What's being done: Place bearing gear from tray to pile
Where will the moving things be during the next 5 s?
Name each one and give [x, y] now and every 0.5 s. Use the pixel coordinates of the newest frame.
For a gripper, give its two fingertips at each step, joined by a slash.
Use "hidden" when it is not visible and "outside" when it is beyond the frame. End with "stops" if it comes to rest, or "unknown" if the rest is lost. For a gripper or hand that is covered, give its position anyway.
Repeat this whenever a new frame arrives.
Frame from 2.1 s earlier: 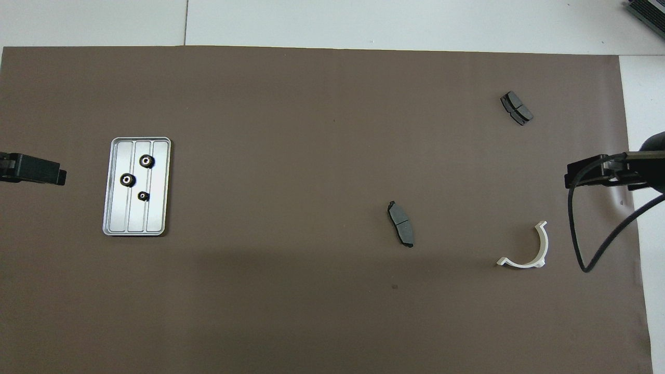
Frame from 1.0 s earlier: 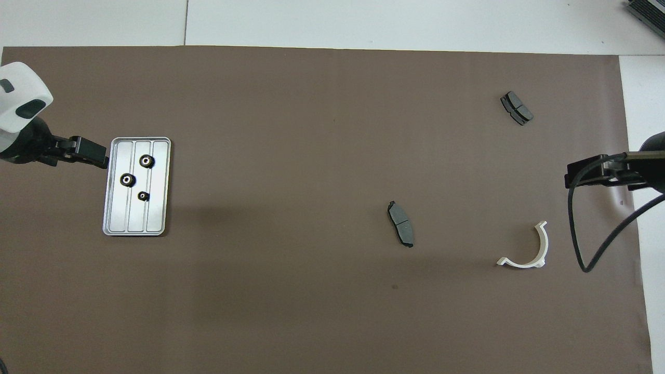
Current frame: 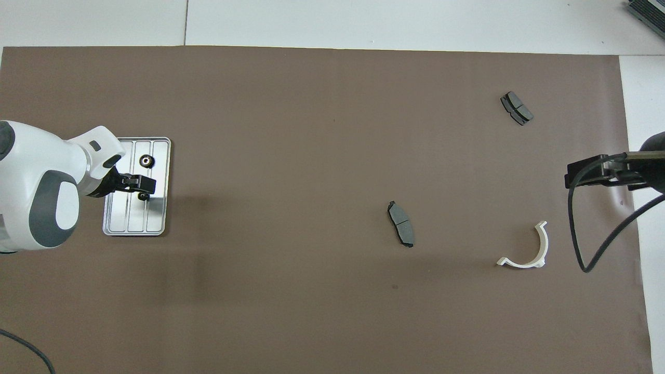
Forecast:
small black bearing gear: [143, 196] [143, 196] [143, 196] [143, 196] [143, 196] [155, 184] [207, 170] [270, 181] hidden hidden [311, 211]
robot's left gripper: [150, 187]/[113, 186] [152, 192]/[123, 192] [153, 194]/[130, 194] [152, 194]/[134, 194] [149, 194]/[137, 194] [145, 182]/[135, 183] [215, 169]/[205, 172] [283, 190]/[273, 194] [313, 204]/[303, 208] [321, 196]/[301, 204] [254, 162]/[223, 170]

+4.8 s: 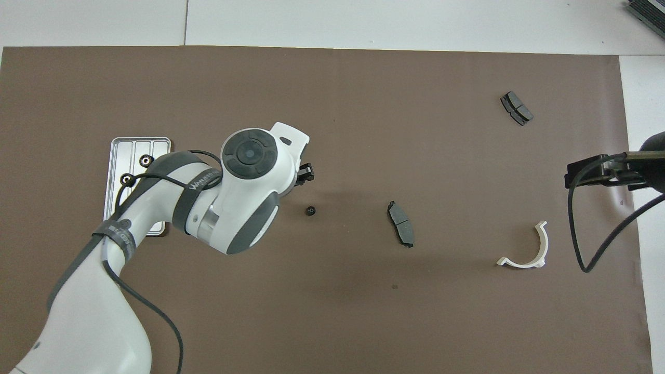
large black bearing gear: [146, 161] [146, 161] [146, 161] [146, 161] [146, 161] [146, 161] [146, 161] [151, 155] [166, 149] [251, 162] [278, 165]
robot's left gripper: [299, 180]/[269, 190] [194, 152]/[163, 157] [158, 155]/[129, 159] [153, 157]/[127, 160] [156, 155]/[134, 158] [155, 155]/[137, 158] [154, 156]/[140, 158] [152, 150]/[138, 152] [211, 149]/[197, 153] [258, 158]/[245, 164] [281, 157]/[269, 164]
robot's right gripper: [629, 181]/[569, 179] [629, 181]/[570, 179] [591, 166]/[534, 169] [471, 158]/[423, 161] [377, 174]/[335, 175] [334, 189]/[296, 191] [332, 200]/[297, 202] [328, 207]/[304, 208] [325, 209]/[306, 209] [323, 212]/[304, 212] [317, 212]/[309, 213]

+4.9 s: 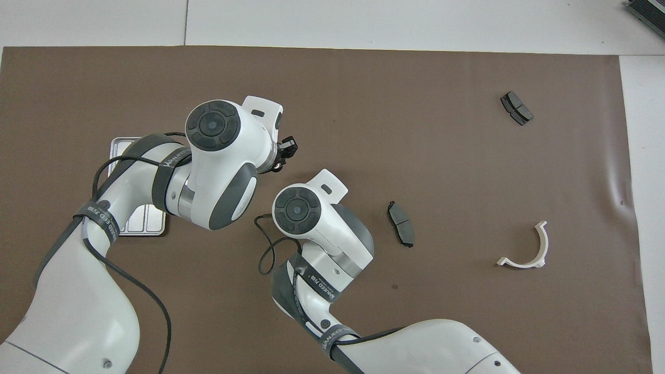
large black bearing gear: [277, 165] [281, 162] [281, 157] [312, 178] [310, 184] [310, 184] [310, 184] [310, 184] [310, 184] [310, 184] hidden
robot's left gripper: [280, 158]/[268, 165] [283, 155]/[271, 162] [286, 147]/[274, 154] [318, 165]/[299, 175] [304, 155]/[273, 172] [189, 133]/[155, 144] [156, 162]/[122, 165] [143, 174]/[111, 176] [143, 176]/[114, 178] [137, 177]/[120, 178] [133, 173]/[119, 174]
robot's right gripper: [317, 212]/[309, 213] [332, 208]/[323, 208] [405, 180]/[395, 181] [477, 154]/[467, 155] [514, 158]/[505, 159] [510, 158]/[495, 160] [515, 144]/[479, 148] [452, 143]/[412, 142] [386, 162]/[347, 161] [335, 176]/[299, 176] [329, 177]/[297, 178]

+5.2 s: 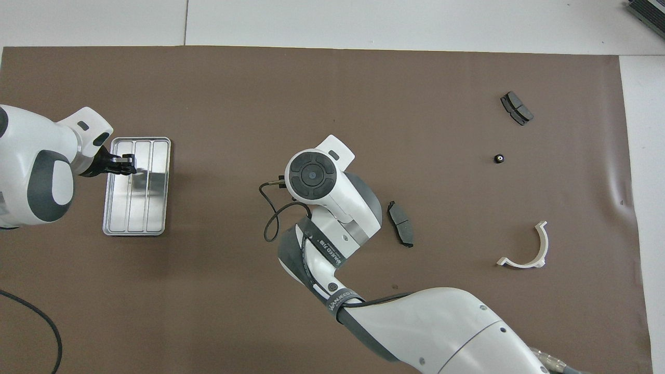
large black bearing gear: [127, 168] [168, 157] [224, 163] [270, 167] [292, 181] [309, 190] stops
robot's left gripper: [135, 160]/[121, 162] [206, 158]/[192, 162] [254, 161]/[241, 167] [268, 161]/[254, 168] [300, 179]/[287, 186] [307, 170]/[272, 187] [186, 146]/[142, 156] [97, 151]/[48, 154] [80, 158]/[23, 160] [83, 160]/[27, 162] [83, 161]/[27, 163]
robot's right gripper: [327, 180]/[301, 181] [324, 183]/[302, 185] [320, 184]/[307, 185] [367, 157]/[352, 158] [461, 145]/[446, 147] [497, 178]/[483, 180] [506, 203]/[493, 206] [519, 187]/[482, 193] [484, 148]/[442, 151] [403, 151]/[363, 153] [339, 165]/[303, 167]

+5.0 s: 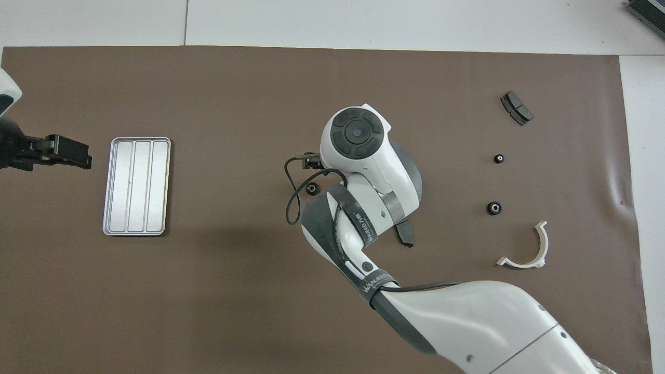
large black bearing gear: [312, 188] hidden hidden hidden hidden hidden hidden [459, 153] stops
robot's right gripper: [338, 165]/[302, 168] [334, 179]/[299, 182] [328, 191]/[302, 193] [321, 193]/[310, 194] [326, 183]/[315, 183] [408, 144]/[395, 143] [465, 145]/[454, 144] [471, 160]/[459, 159] [484, 157]/[451, 155] [509, 135]/[469, 132] [566, 129]/[517, 123]

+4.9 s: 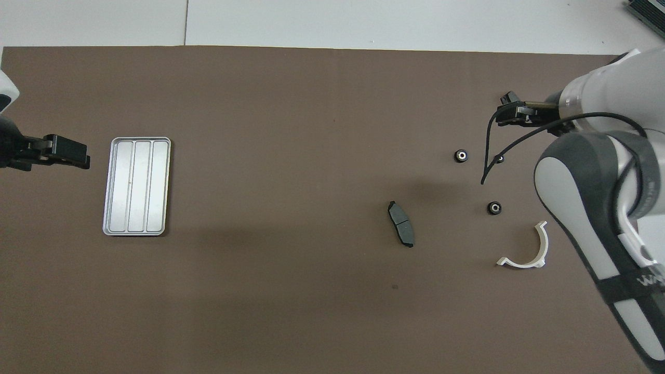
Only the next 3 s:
robot's right gripper: [560, 127]/[512, 120] [610, 160]/[555, 155] [653, 188]/[591, 186] [649, 194]/[588, 190] stops

